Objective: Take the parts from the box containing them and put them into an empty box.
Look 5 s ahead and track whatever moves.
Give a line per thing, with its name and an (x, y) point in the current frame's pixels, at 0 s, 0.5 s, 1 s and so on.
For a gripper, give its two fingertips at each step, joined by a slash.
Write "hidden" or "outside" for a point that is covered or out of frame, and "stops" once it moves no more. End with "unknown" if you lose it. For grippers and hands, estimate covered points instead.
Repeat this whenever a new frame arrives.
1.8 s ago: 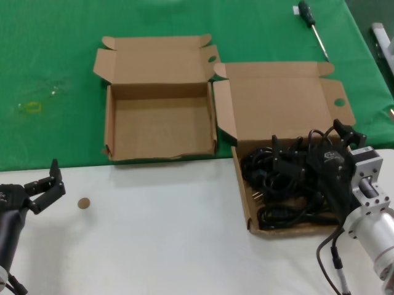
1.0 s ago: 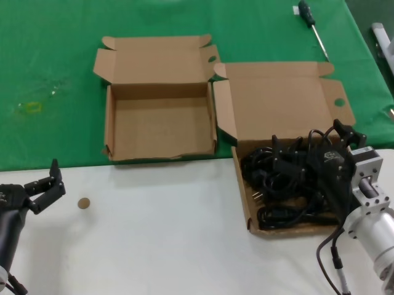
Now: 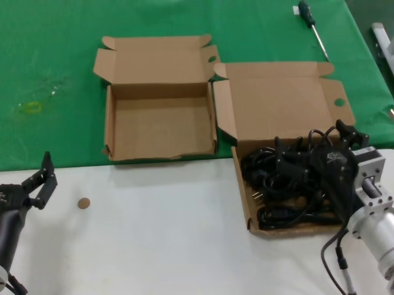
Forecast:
black bundled power cord: (294, 167) (294, 167) (294, 167) (294, 167) (294, 167) (294, 167) (294, 166) (295, 164) (296, 153) (258, 131) (196, 103)
robot's left gripper: outside/(49, 156) (10, 155)/(37, 153) (18, 153)/(29, 152) stops
robot's right gripper: (280, 141)/(338, 125) (286, 155)/(337, 119) (298, 172)/(323, 113) (315, 198)/(308, 137) (316, 189)/(299, 135) (311, 179)/(297, 134) (307, 179)/(298, 146) (304, 174)/(300, 158) (309, 159)/(307, 150) (275, 128)/(274, 118) (205, 110)/(205, 100)

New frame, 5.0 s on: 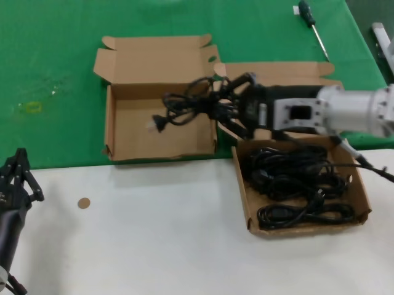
black bundled power cord: (196, 103) (169, 105) (166, 112) (168, 121) (172, 126) stops
robot's left gripper: (21, 153)/(26, 152) (21, 153)/(26, 152) (21, 153)/(26, 152) (21, 153)/(26, 152) (21, 153)/(26, 152) (21, 153)/(26, 152) (18, 153)/(29, 152) (7, 156)/(39, 154) outside/(49, 157) outside/(55, 160) outside/(56, 160)
robot's right gripper: (205, 110)/(205, 100) (171, 108)/(170, 99) (174, 119)/(173, 110) (174, 123)/(173, 111) (175, 127)/(174, 100) (181, 133)/(182, 86) (183, 139)/(191, 81) (187, 138)/(212, 82) (202, 136)/(241, 88) (228, 135)/(277, 100) (262, 138)/(319, 117)

